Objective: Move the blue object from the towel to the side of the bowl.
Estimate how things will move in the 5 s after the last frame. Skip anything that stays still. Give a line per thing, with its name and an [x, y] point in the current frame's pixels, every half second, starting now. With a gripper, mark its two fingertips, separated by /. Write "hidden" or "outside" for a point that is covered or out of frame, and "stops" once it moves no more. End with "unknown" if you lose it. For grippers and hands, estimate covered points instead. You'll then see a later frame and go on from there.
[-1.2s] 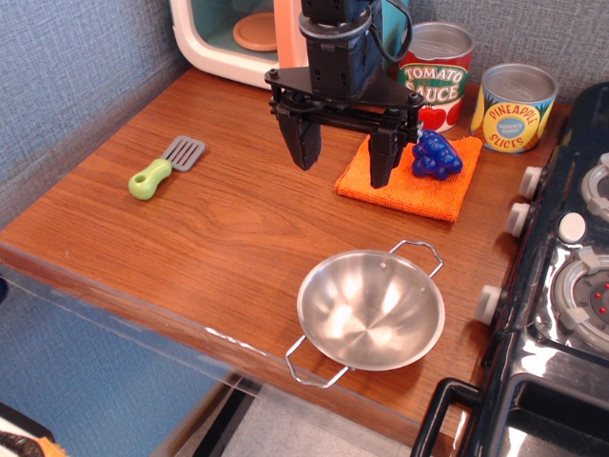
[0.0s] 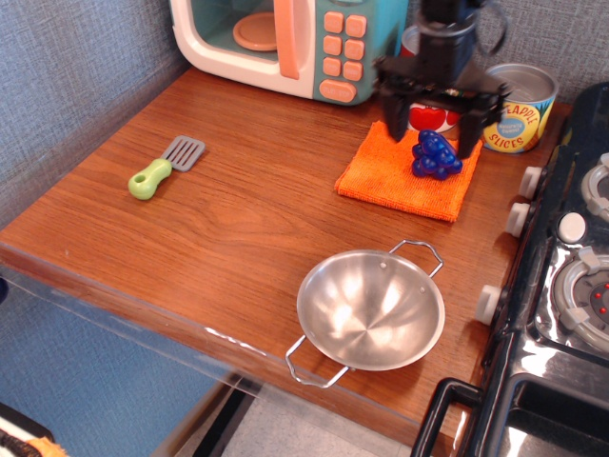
black robot gripper: [397, 141]/[464, 157] [395, 140]/[461, 158] [392, 146]/[457, 163] [394, 154]/[452, 168] [404, 149]/[452, 158] [416, 111]/[450, 118] [420, 62]/[439, 64] [403, 96]/[443, 101] [388, 137]/[454, 149] [397, 156]/[462, 169] [411, 165]/[465, 176]

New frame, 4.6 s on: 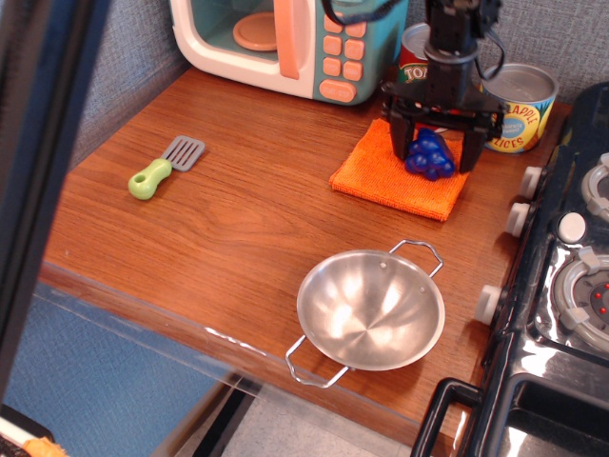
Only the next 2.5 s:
blue toy grapes: [430, 155] [438, 152] [447, 119] [397, 85] [316, 147] [251, 196]
black robot gripper: [401, 160]/[465, 172] [413, 157]/[467, 168] [423, 118]/[475, 129] [375, 83]/[425, 92] [293, 146]/[344, 151] [228, 196]/[280, 199]

